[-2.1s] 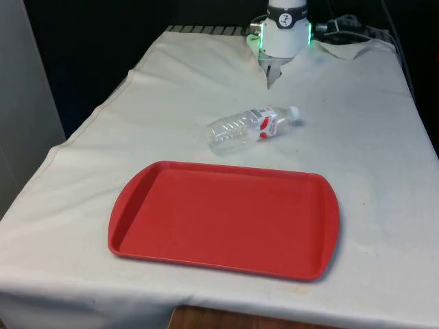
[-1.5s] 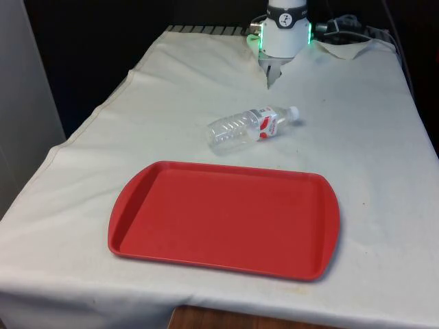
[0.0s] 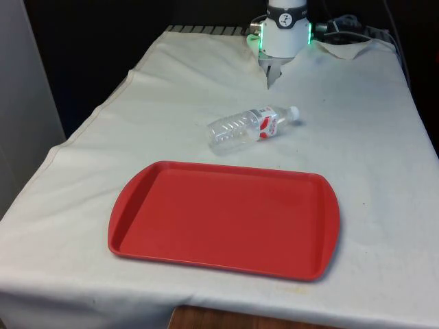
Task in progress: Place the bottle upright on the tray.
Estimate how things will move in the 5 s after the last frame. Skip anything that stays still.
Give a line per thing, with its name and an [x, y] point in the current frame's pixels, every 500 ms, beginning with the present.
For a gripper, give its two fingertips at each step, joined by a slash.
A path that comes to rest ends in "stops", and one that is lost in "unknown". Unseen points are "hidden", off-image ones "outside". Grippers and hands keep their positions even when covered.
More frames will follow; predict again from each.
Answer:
black two-finger gripper: outside [273, 20]/[316, 24] [277, 30]/[322, 35] [274, 37]/[320, 41] [269, 42]/[314, 45] [264, 48]/[309, 49] [254, 52]/[297, 52] [244, 57]/[288, 56] [240, 62]/[283, 60] [237, 64]/[280, 61] [236, 65]/[276, 62]

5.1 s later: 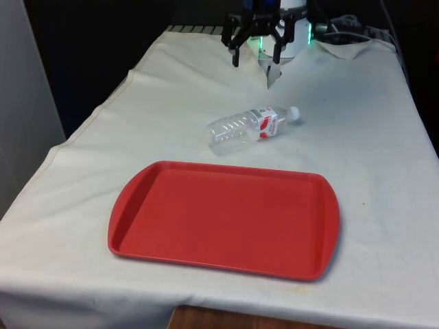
black two-finger gripper: [235, 66]/[276, 62] [234, 67]/[273, 64] [232, 68]/[269, 65] [230, 68]/[265, 66] [229, 69]/[261, 66] [228, 69]/[257, 66] [227, 69]/[253, 67] [229, 73]/[251, 70] [232, 77]/[251, 73] [235, 80]/[250, 75] [237, 84]/[249, 78]

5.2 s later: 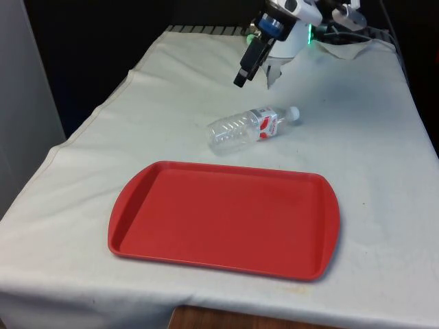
black two-finger gripper: [238, 85]/[249, 79] [239, 88]/[246, 81] [241, 92]/[243, 82] [243, 94]/[241, 84] [248, 95]/[242, 85] [257, 98]/[248, 87] [270, 103]/[256, 91] [274, 109]/[258, 96] [278, 115]/[260, 100] [276, 119]/[256, 103] [272, 123]/[252, 106]

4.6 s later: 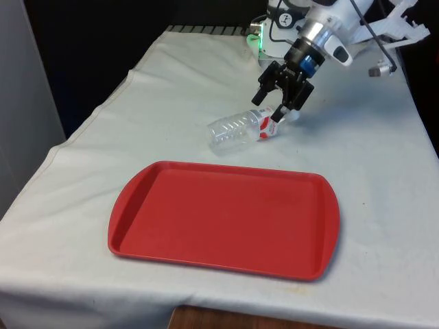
clear plastic water bottle: [251, 126] [251, 126] [251, 126] [251, 126] [251, 127] [248, 111] [245, 96] [242, 81] [242, 76] stops
black two-finger gripper: [275, 120]/[255, 104] [272, 124]/[251, 106] [272, 124]/[251, 106] [270, 127]/[254, 110] [268, 131]/[257, 114] [264, 116]/[255, 99] [261, 100]/[253, 84] [258, 85]/[250, 69] [258, 79]/[251, 65] stops

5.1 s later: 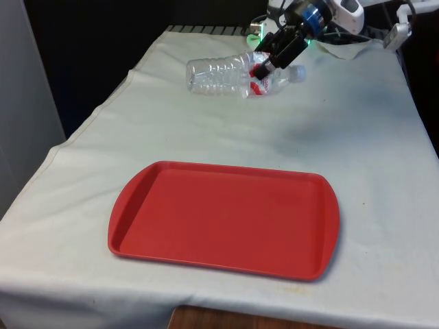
clear plastic water bottle: [242, 75] [242, 71] [242, 71] [245, 77] [246, 82] [243, 84] [243, 89] [245, 96] [246, 106] [247, 115] [249, 123]
black two-finger gripper: [258, 77]/[254, 64] [257, 73]/[255, 61] [257, 72]/[257, 61] [257, 76]/[261, 65] [258, 79]/[263, 69] [253, 79]/[261, 69] [252, 83]/[262, 74] [252, 89]/[263, 81] [252, 98]/[265, 90] [252, 106]/[266, 99] [253, 113]/[267, 106]

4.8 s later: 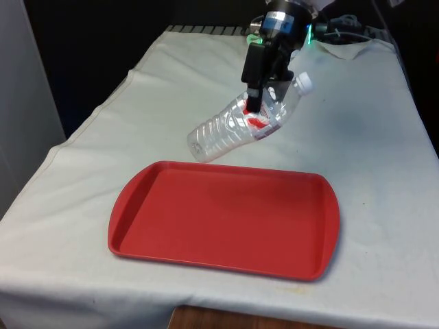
clear plastic water bottle: [248, 120] [251, 126] [254, 133] [254, 138] [250, 137] [246, 134] [243, 129] [242, 126] [243, 125] [244, 125] [244, 130]
black two-finger gripper: [252, 110]/[266, 104] [254, 117]/[268, 111] [255, 124]/[270, 118] [254, 129]/[270, 124] [249, 128]/[266, 125] [243, 126]/[261, 124] [239, 122]/[258, 121] [236, 120]/[256, 120] [236, 119]/[255, 121] [235, 120]/[255, 122] [234, 125]/[254, 127]

